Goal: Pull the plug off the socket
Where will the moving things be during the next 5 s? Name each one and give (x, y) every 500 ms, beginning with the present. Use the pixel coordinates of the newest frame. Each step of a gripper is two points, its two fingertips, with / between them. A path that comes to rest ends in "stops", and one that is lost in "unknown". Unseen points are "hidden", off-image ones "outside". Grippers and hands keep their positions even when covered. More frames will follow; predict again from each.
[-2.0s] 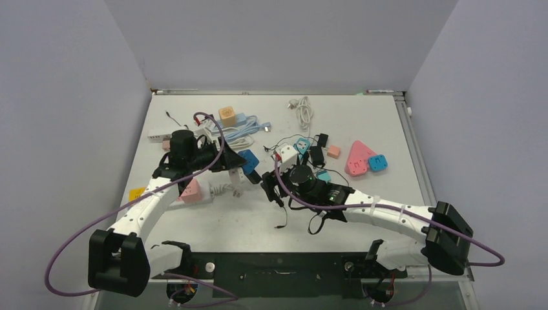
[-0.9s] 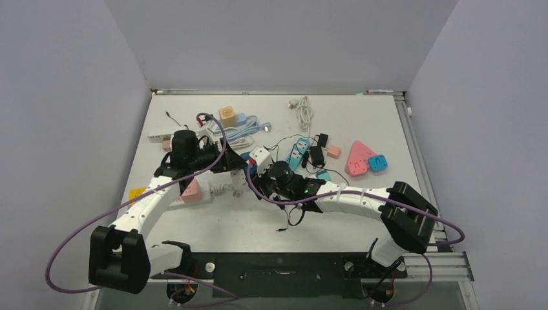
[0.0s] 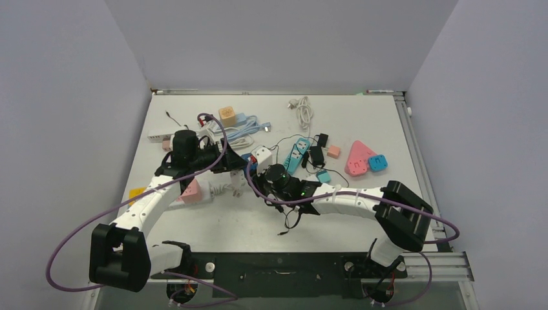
blue cube socket: (248, 163) (254, 165) (259, 171) (261, 174) (262, 174) (262, 173) (261, 173) (259, 176) (260, 176) (254, 165) (245, 159)
black power adapter with cord: (255, 179) hidden hidden hidden hidden (264, 190) (264, 190) (262, 193) (263, 194) (270, 189) (277, 179)
white plug adapter: (237, 178) (242, 180) (245, 184) (247, 186) (246, 185) (246, 184) (245, 184) (242, 187) (243, 187) (239, 177) (231, 172)
robot's left gripper: (240, 164)/(248, 163) (245, 166)/(253, 165) (253, 171)/(259, 171) (253, 173)/(260, 173) (252, 171)/(259, 172) (251, 169)/(259, 169) (251, 170)/(259, 170) (251, 172)/(258, 172) (251, 172)/(258, 172) (244, 162)/(252, 162) (234, 157)/(244, 157)
robot's right gripper: (249, 181)/(254, 177) (253, 184)/(258, 180) (260, 190)/(264, 185) (260, 192)/(265, 188) (258, 192)/(263, 189) (257, 190)/(262, 188) (257, 191)/(262, 188) (256, 195)/(261, 191) (257, 195)/(262, 192) (265, 189)/(270, 187) (273, 179)/(279, 176)

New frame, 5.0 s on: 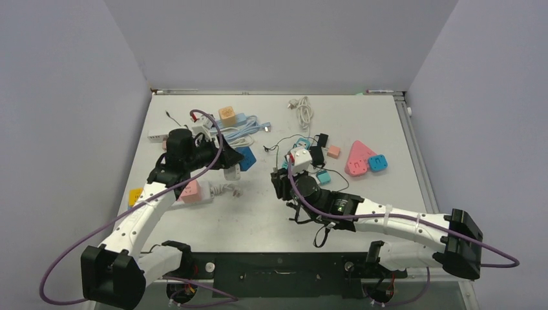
blue cube socket: (245, 158) (247, 159) (248, 160) (248, 161) (249, 161) (250, 162) (252, 162) (266, 174) (270, 183) stops
black power adapter with cord: (277, 179) (318, 155) (328, 161) (333, 165) (331, 165) (330, 165) (330, 165) hidden hidden (330, 165) (330, 165)
white plug adapter: (231, 172) (233, 173) (234, 174) (235, 174) (235, 175) (237, 176) (238, 176) (251, 188) (253, 196) stops
robot's left gripper: (234, 156)/(243, 156) (236, 157)/(245, 157) (238, 158)/(247, 159) (238, 158)/(247, 159) (239, 159)/(248, 160) (241, 160)/(250, 161) (242, 159)/(251, 161) (262, 168)/(264, 175) (267, 175)/(266, 184) stops
robot's right gripper: (274, 178)/(279, 176) (320, 141)/(326, 141) (325, 159)/(331, 159) (330, 164)/(336, 165) (324, 163)/(332, 165) (317, 158)/(336, 161) (311, 149)/(332, 147) (287, 177)/(297, 165) (278, 189)/(282, 174) (269, 198)/(270, 183) (268, 195)/(269, 186)

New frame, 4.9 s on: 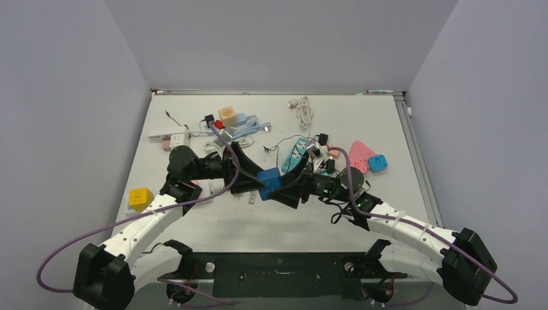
blue cube socket: (270, 183) (273, 182) (282, 174) (291, 162) (283, 164) (277, 167) (276, 168) (277, 167) (277, 168) (278, 171) (277, 174)
white plug adapter: (252, 196) (256, 193) (266, 184) (276, 170) (267, 172) (261, 174) (259, 173) (259, 172) (259, 173) (259, 176) (258, 180)
robot's left gripper: (267, 176)/(266, 185) (267, 176)/(266, 186) (255, 161)/(265, 177) (258, 172)/(273, 190) (255, 170)/(273, 186) (255, 171)/(270, 184) (252, 171)/(263, 181) (248, 168)/(259, 177) (244, 168)/(255, 176) (248, 168)/(263, 188) (255, 176)/(265, 192)
robot's right gripper: (268, 195)/(270, 185) (268, 195)/(270, 186) (281, 183)/(290, 179) (286, 165)/(294, 167) (275, 174)/(283, 175) (273, 173)/(280, 174) (273, 174)/(281, 174) (274, 174)/(281, 173) (273, 175)/(281, 175) (277, 176)/(284, 177) (275, 182)/(281, 182)

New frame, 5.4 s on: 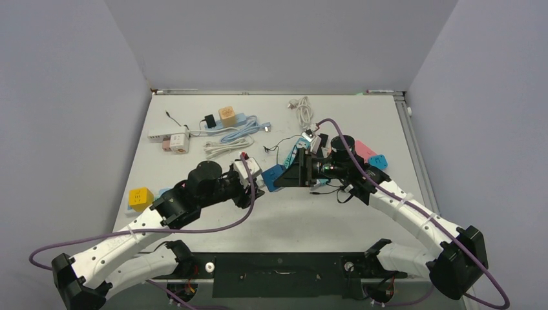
robot's left gripper: (259, 181)/(265, 191) (263, 187)/(264, 189) (263, 188)/(264, 190) (260, 195)/(261, 197) (257, 187)/(259, 189) (258, 186)/(259, 188) (260, 191)/(262, 193) (262, 193)/(263, 195) (261, 190)/(262, 192) (262, 185)/(264, 186) (262, 184)/(264, 186)

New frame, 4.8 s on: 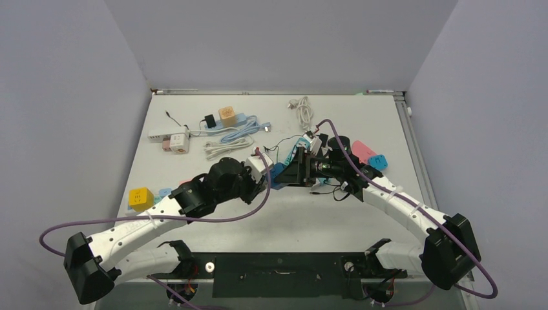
blue cube socket: (277, 176) (278, 176) (283, 180) (281, 177) (277, 175) (276, 174) (280, 177) (284, 181) (292, 176) (315, 164) (342, 157)
white plug adapter: hidden hidden hidden hidden hidden hidden hidden (253, 175) (252, 174) (271, 177) (302, 183)
robot's left gripper: (262, 184)/(264, 186) (264, 185)/(265, 187) (266, 190)/(267, 192) (265, 186)/(266, 188) (262, 183)/(263, 185) (261, 182)/(262, 184) (264, 187)/(265, 189) (254, 180)/(256, 181) (250, 176)/(252, 178) (266, 175)/(267, 176) (302, 181)/(304, 182)
robot's right gripper: (276, 181)/(282, 183) (276, 181)/(282, 184) (280, 185)/(285, 187) (280, 182)/(285, 184) (274, 182)/(281, 184) (274, 180)/(280, 182) (278, 183)/(284, 185) (281, 182)/(287, 184) (285, 186)/(293, 189) (310, 166)/(323, 168) (336, 160)/(350, 163)

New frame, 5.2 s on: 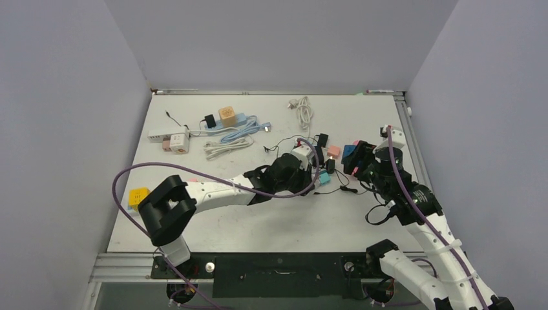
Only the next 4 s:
blue cube socket: (351, 155) (352, 157) (353, 158) (310, 172) (274, 184) hidden hidden (273, 171) (273, 171)
white plug adapter: (314, 186) (319, 191) (325, 201) hidden hidden (329, 205) stops
robot's left gripper: (313, 185)/(314, 186) (316, 190)/(321, 192) (308, 181)/(326, 191) (259, 142)/(282, 150) (195, 146)/(220, 146) (191, 148)/(217, 147) stops
robot's right gripper: (345, 159)/(360, 163) (347, 161)/(362, 166) (347, 162)/(362, 166) (330, 160)/(343, 161) (271, 192)/(284, 185) (265, 185)/(278, 180) (267, 179)/(281, 175) (263, 182)/(284, 176) (272, 166)/(294, 160)

